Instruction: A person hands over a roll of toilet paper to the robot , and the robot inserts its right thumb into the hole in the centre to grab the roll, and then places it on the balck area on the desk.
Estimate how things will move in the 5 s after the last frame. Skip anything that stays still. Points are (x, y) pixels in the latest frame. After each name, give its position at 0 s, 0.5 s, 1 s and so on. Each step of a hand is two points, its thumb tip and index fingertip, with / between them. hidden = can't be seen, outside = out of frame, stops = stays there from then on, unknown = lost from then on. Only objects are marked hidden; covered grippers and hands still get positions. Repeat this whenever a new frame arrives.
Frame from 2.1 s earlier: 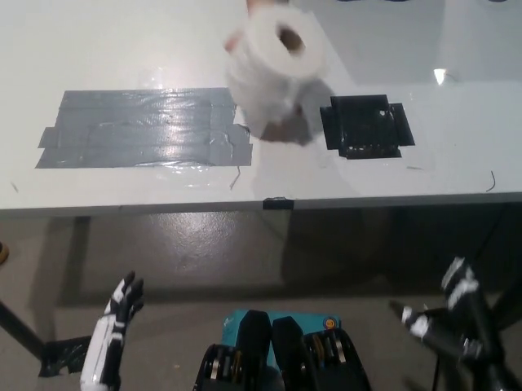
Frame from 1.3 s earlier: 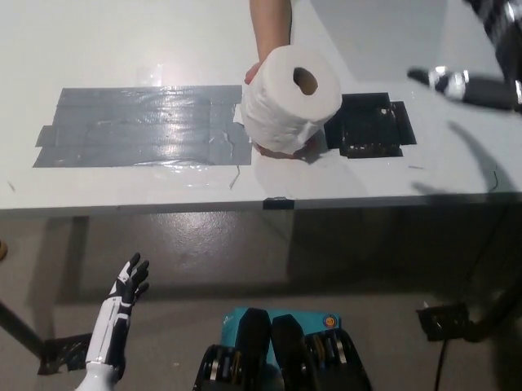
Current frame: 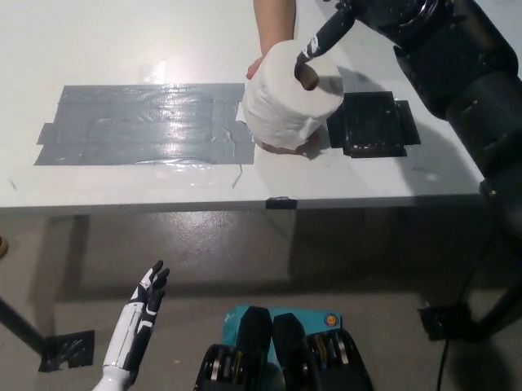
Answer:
white toilet paper roll: (293, 95) (291, 92) (294, 91) (299, 91) (300, 91) (302, 92) (300, 96) (298, 97) (305, 84) (333, 53) (378, 28)
left robot hand: (158, 292)/(167, 270) (161, 290)/(169, 269) (165, 289)/(173, 268) (169, 289)/(176, 267) (173, 290)/(180, 268) (180, 293)/(185, 268) (183, 294)/(188, 265) (187, 291)/(190, 261) (189, 284)/(192, 254) (191, 281)/(193, 251) (193, 278)/(194, 248)
right robot hand: (297, 73)/(310, 0) (312, 72)/(314, 0) (316, 78)/(314, 1) (315, 81)/(313, 5) (311, 86)/(310, 13) (306, 94)/(304, 24) (304, 98)/(298, 38) (306, 98)/(311, 49) (320, 88)/(337, 46) (357, 58)/(383, 51) (406, 28)/(431, 26)
human hand: (248, 77)/(263, 147) (245, 76)/(263, 146) (248, 74)/(267, 145) (252, 72)/(271, 145) (254, 72)/(272, 145) (265, 72)/(274, 148) (265, 74)/(267, 148) (262, 76)/(265, 145) (259, 65)/(263, 134) (250, 46)/(267, 141) outside

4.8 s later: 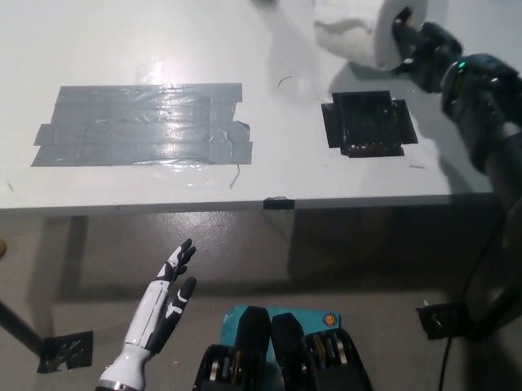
white toilet paper roll: (369, 24) (395, 44) (407, 90) (403, 97) (396, 99) (385, 95) stops
left robot hand: (193, 278)/(194, 248) (193, 278)/(194, 248) (193, 279)/(194, 250) (193, 280)/(194, 250) (194, 280)/(195, 250) (195, 279)/(196, 249) (197, 273)/(197, 243) (203, 247)/(203, 218) (204, 241)/(204, 213) (203, 241)/(203, 214) (197, 255)/(198, 226)
right robot hand: (396, 24)/(420, 29) (419, 43)/(443, 26) (422, 86)/(434, 43) (414, 95)/(424, 50) (402, 95)/(407, 44) (388, 69)/(403, 18) (387, 1)/(424, 0) outside (365, 125)/(396, 17) (359, 222)/(390, 108) (368, 262)/(409, 170)

